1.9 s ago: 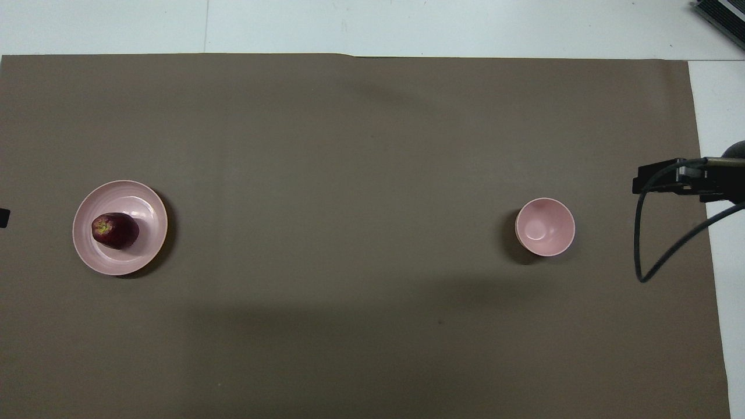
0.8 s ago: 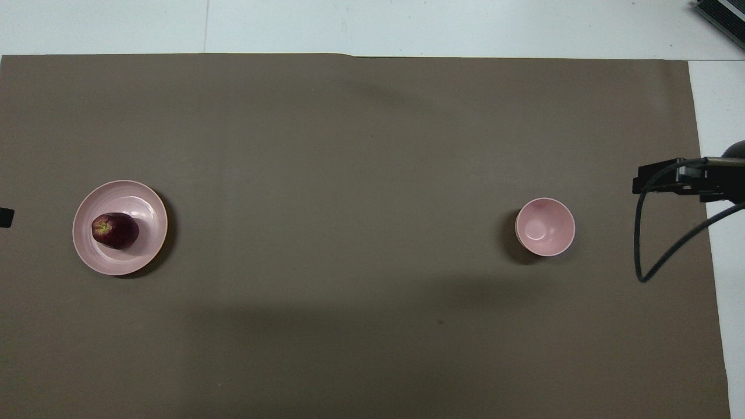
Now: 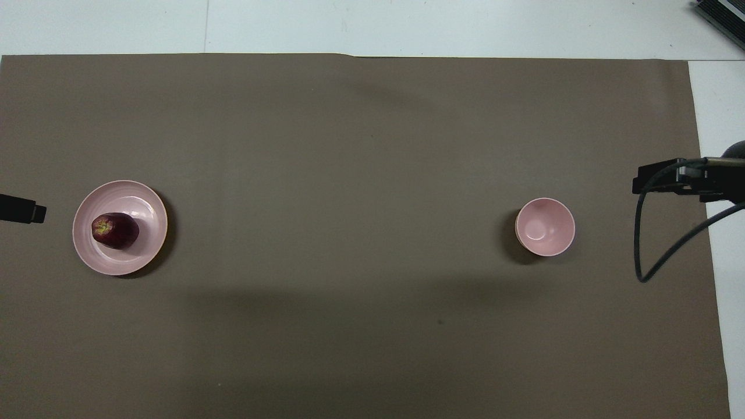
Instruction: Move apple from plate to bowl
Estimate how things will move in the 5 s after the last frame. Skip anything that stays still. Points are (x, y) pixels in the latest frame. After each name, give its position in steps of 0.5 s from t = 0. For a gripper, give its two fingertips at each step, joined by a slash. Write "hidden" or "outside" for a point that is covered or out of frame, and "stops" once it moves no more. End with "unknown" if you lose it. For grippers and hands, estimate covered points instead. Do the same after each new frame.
dark red apple: (115, 230) (115, 230) (115, 230) (114, 232) (117, 236) (160, 228) (236, 209) (302, 192) (323, 185) stops
robot's left gripper: (35, 214)/outside (86, 212)/(31, 207) (122, 222)/(77, 217) (127, 231)/(87, 228) (125, 241)/(98, 240) (156, 224)/(131, 225) (235, 209)/(213, 215) (318, 186)/(298, 196) (327, 181)/(307, 192) stops
robot's right gripper: (701, 193)/(638, 186) (700, 193)/(636, 186) (646, 196)/(589, 190) (567, 193)/(517, 179) (487, 202)/(445, 176) (408, 206)/(382, 163) (370, 207)/(355, 159) (335, 207)/(323, 157) (335, 205)/(323, 159) (331, 198)/(323, 164) (330, 198)/(322, 164)

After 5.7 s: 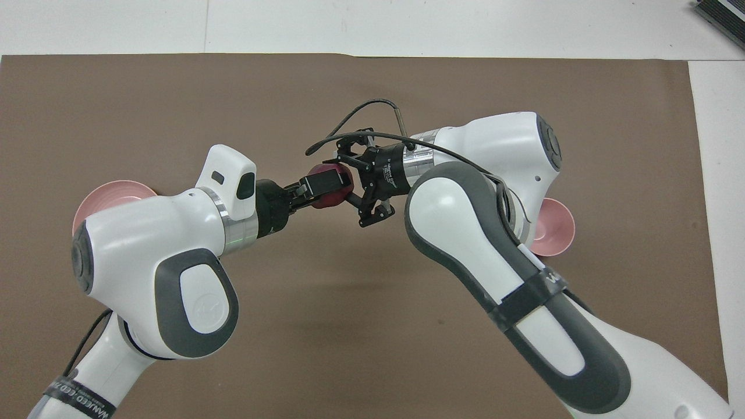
dark red apple: (329, 185) (373, 187) (428, 186) (484, 199) (534, 207) (549, 226) (547, 232) stops
robot's left gripper: (344, 177)/(311, 196) (343, 174)/(310, 192) (297, 198)/(257, 205) (220, 197)/(171, 193) (113, 177)/(49, 168) (70, 185)/outside (35, 199)/outside stops
robot's right gripper: (337, 198)/(327, 165) (381, 198)/(367, 168) (439, 191)/(419, 166) (493, 189)/(465, 182) (548, 191)/(520, 192) (559, 218)/(532, 219) (556, 221)/(528, 221) (576, 197)/(532, 198) (616, 181)/(567, 180) (691, 181)/(630, 175) (703, 180)/(640, 174)

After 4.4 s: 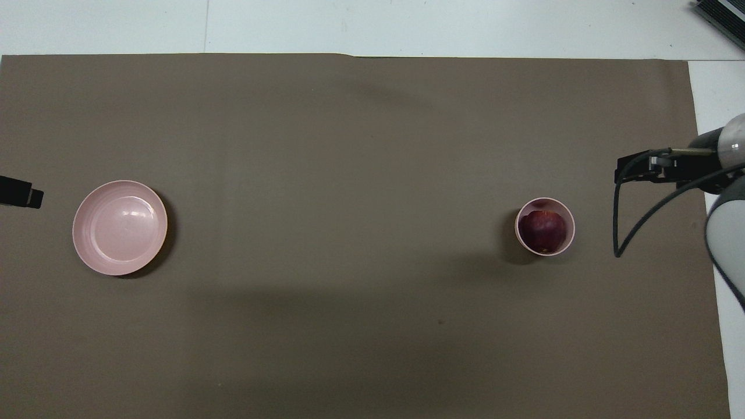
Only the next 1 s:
robot's right gripper: (677, 181)/(619, 176) (704, 180)/(641, 174) (701, 183)/(639, 177)

